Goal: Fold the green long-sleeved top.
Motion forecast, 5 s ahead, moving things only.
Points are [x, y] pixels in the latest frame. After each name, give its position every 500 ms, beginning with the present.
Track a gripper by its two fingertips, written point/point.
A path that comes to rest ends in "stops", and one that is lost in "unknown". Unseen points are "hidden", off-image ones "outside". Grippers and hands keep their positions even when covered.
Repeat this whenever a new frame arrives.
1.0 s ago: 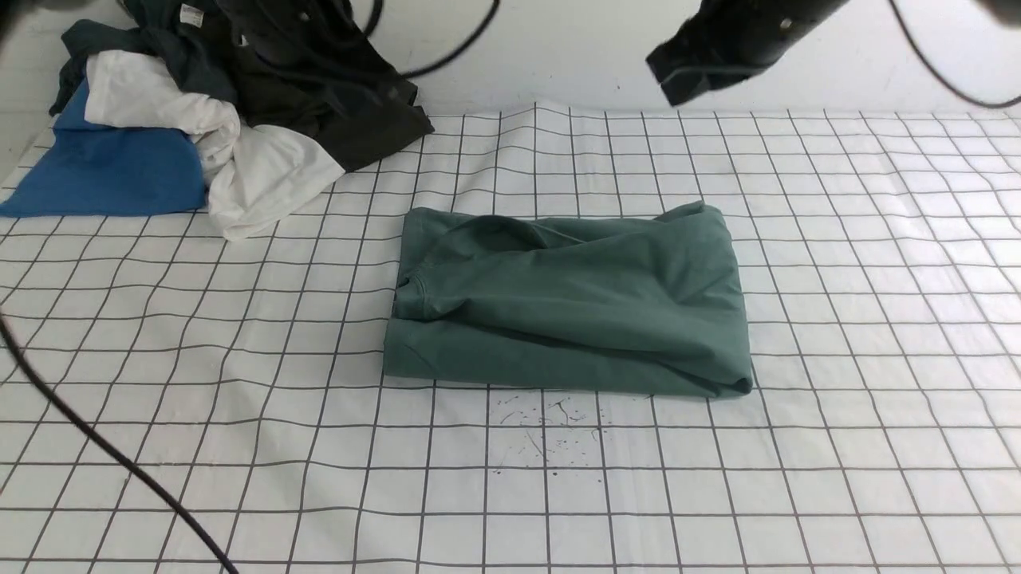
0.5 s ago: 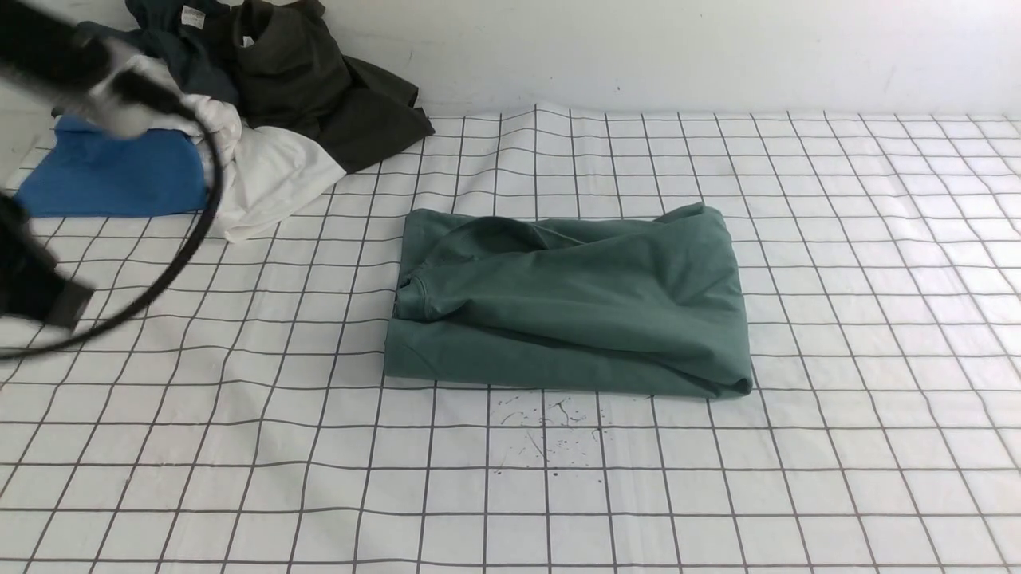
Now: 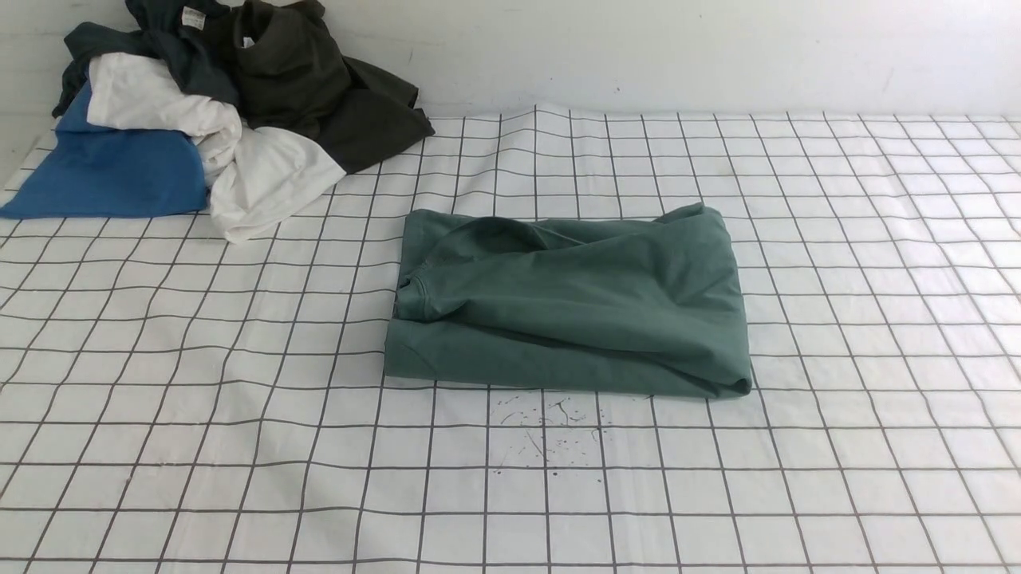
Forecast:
robot's left gripper: outside outside outside outside outside outside outside outside outside [23, 572]/[23, 572] [29, 572]/[29, 572]

